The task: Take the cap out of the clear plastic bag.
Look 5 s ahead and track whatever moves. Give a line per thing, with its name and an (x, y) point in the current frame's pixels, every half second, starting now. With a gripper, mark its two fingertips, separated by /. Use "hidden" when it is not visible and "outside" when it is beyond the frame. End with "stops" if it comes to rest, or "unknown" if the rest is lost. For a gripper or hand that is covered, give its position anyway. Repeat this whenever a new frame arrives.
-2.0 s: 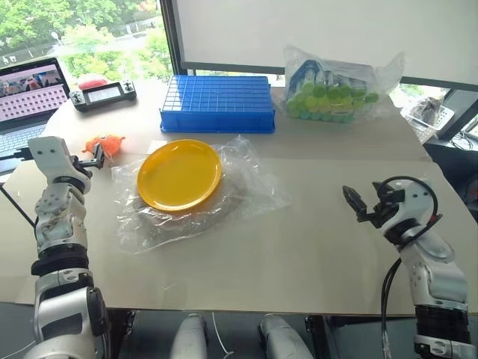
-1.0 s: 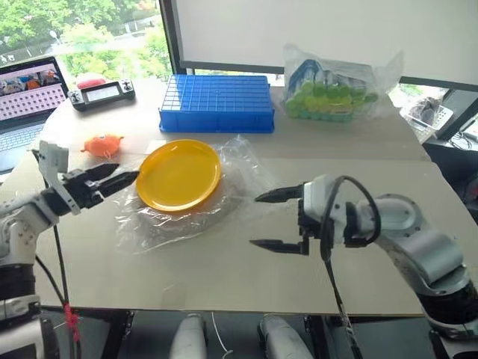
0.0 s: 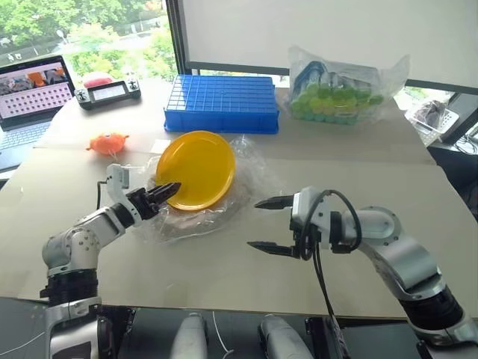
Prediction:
yellow plastic plate: (195, 171) (190, 172) (193, 171) (193, 171) (197, 171) (203, 170) (208, 169) (170, 146) (118, 120) (94, 128) (90, 130)
clear plastic bag: (203, 188) (198, 191) (202, 191) (201, 191) (204, 189) (208, 188) (211, 186) (212, 187) (213, 188) (217, 187) (223, 186)
beige cap: (199, 189) (193, 191) (196, 191) (196, 191) (200, 190) (205, 188) (210, 187) (208, 188) (206, 190) (213, 188) (217, 188)
left gripper: (181, 183)/(174, 183) (173, 182)/(166, 182) (167, 200)/(160, 199) (179, 194)/(172, 194) (182, 196)/(175, 196) (186, 196)/(180, 195) (191, 196)/(184, 195) (155, 176)/(150, 176) (110, 153)/(105, 152) (95, 147)/(90, 146) (96, 135)/(88, 133)

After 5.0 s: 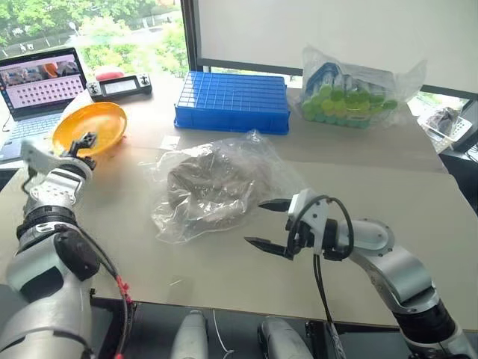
yellow plastic plate: (90, 130) (90, 134) (90, 137) (90, 139) (88, 142) (87, 145) (82, 146) (87, 145) (88, 145) (86, 146) (84, 147)
clear plastic bag: (223, 186) (224, 186) (225, 186) (226, 187) (223, 187) (219, 188) (214, 187) stops
left gripper: (96, 135)/(88, 133) (160, 138)/(148, 127) (225, 141)/(208, 122) (281, 175)/(271, 150) (284, 190)/(280, 169) (288, 206)/(289, 188) (283, 208)/(285, 186) (285, 207)/(282, 175) (287, 205)/(271, 178) (284, 203)/(272, 185) (283, 201)/(276, 191)
right gripper: (243, 238)/(258, 206) (262, 225)/(278, 196) (280, 212)/(299, 187) (303, 209)/(326, 188) (319, 213)/(345, 195) (334, 218)/(363, 202) (337, 219)/(366, 204) (335, 220)/(364, 205) stops

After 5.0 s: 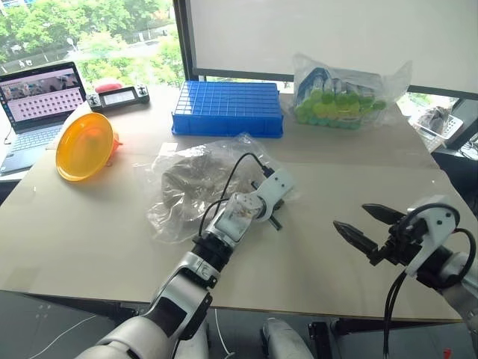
yellow plastic plate: (84, 147) (88, 144) (83, 143) (76, 140) stops
clear plastic bag: (213, 188) (198, 176) (178, 170) (165, 172) (159, 173) (160, 174) (160, 174) stops
beige cap: (208, 186) (192, 178) (172, 172) (162, 171) (158, 170) stops
orange rubber toy: (101, 150) (105, 147) (101, 146) (99, 142) stops
left gripper: (283, 201)/(276, 191) (259, 199)/(255, 194) (218, 200)/(216, 196) (173, 207)/(171, 199) (167, 214)/(160, 198) (190, 215)/(178, 194) (207, 215)/(193, 191) (204, 218)/(194, 202) (202, 222)/(195, 212) (205, 220)/(201, 216) (191, 238)/(182, 219)
right gripper: (333, 221)/(361, 206) (325, 218)/(351, 201) (315, 216)/(339, 196) (305, 215)/(326, 194) (301, 215)/(321, 193) (301, 215)/(321, 193) (300, 215)/(321, 194) (300, 214)/(321, 193) (300, 214)/(321, 193) (300, 213)/(320, 193) (295, 215)/(315, 194)

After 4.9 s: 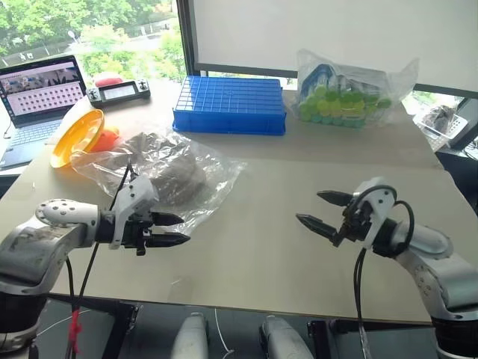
clear plastic bag: (162, 177) (161, 177) (161, 173) (159, 173) (160, 172) (159, 173) (160, 172) (161, 171) (160, 171) (141, 194) (142, 196)
beige cap: (158, 169) (157, 168) (158, 165) (157, 165) (157, 165) (157, 165) (158, 165) (159, 165) (158, 166) (137, 187) (137, 186)
left gripper: (191, 238)/(184, 221) (190, 241)/(172, 212) (194, 225)/(179, 203) (193, 227)/(187, 219) (174, 228)/(170, 223) (169, 228)/(165, 221) (186, 221)/(177, 209) (199, 214)/(189, 202) (202, 212)/(197, 209) (140, 245)/(137, 243) (128, 244)/(122, 230)
right gripper: (295, 215)/(316, 194) (293, 215)/(314, 194) (284, 221)/(302, 198) (277, 224)/(294, 199) (271, 223)/(287, 198) (268, 222)/(284, 198) (270, 222)/(287, 198) (273, 220)/(291, 197) (273, 221)/(291, 197) (272, 218)/(288, 194) (268, 216)/(283, 192)

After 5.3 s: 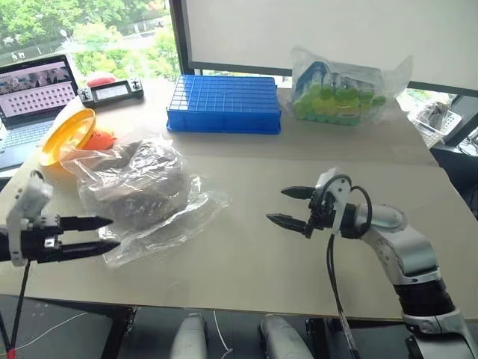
clear plastic bag: (142, 197) (141, 197) (140, 195) (140, 194) (145, 185) (149, 177) (159, 177) (174, 177) (174, 175) (181, 179) (183, 177)
beige cap: (137, 185) (136, 185) (136, 185) (136, 185) (141, 182) (149, 179) (159, 179) (175, 180) (174, 176) (184, 180) (184, 176)
left gripper: (121, 243)/(114, 221) (155, 234)/(146, 207) (168, 231)/(157, 204) (168, 221)/(161, 201) (169, 198)/(166, 195) (180, 181)/(177, 178) (198, 183)/(195, 181) (219, 190)/(217, 187) (223, 191)/(221, 188) (224, 195)/(221, 193) (226, 196)/(224, 193)
right gripper: (266, 215)/(280, 191) (267, 217)/(282, 193) (269, 216)/(284, 192) (268, 214)/(283, 190) (250, 212)/(264, 187) (200, 218)/(211, 186) (195, 205)/(206, 176) (193, 205)/(200, 181) (188, 200)/(197, 179) (205, 208)/(211, 186) (196, 199)/(202, 183)

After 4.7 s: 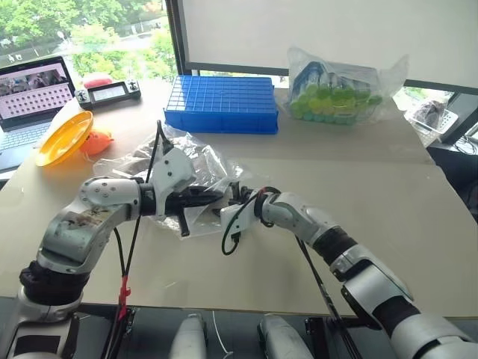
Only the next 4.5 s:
yellow plastic plate: (64, 138) (68, 137) (69, 137) (70, 136) (74, 135) (73, 136) (77, 132) (83, 131) (80, 132) (78, 135)
clear plastic bag: (181, 179) (184, 176) (187, 176) (190, 178) (186, 180) (170, 179) (211, 181) (221, 183) (217, 184) (214, 185)
beige cap: (184, 180) (184, 174) (187, 174) (207, 182) (247, 188) (291, 159) (285, 152) (272, 175) (268, 183) (267, 184)
orange rubber toy: (94, 142) (97, 141) (98, 141) (100, 140) (103, 139) (102, 139) (107, 136) (111, 135) (108, 137) (106, 140)
left gripper: (224, 195)/(222, 193) (228, 196)/(226, 193) (232, 196)/(229, 193) (229, 199)/(227, 196) (220, 203)/(218, 200) (211, 212)/(207, 208) (221, 213)/(219, 211) (224, 221)/(227, 214) (209, 234)/(217, 208) (200, 234)/(211, 203)
right gripper: (205, 209)/(209, 187) (190, 193)/(197, 181) (197, 188)/(199, 185) (231, 198)/(234, 194) (276, 194)/(279, 190) (342, 174)/(344, 171) (321, 170)/(324, 166) (291, 206)/(294, 195) (293, 225)/(303, 206) (302, 221)/(315, 201)

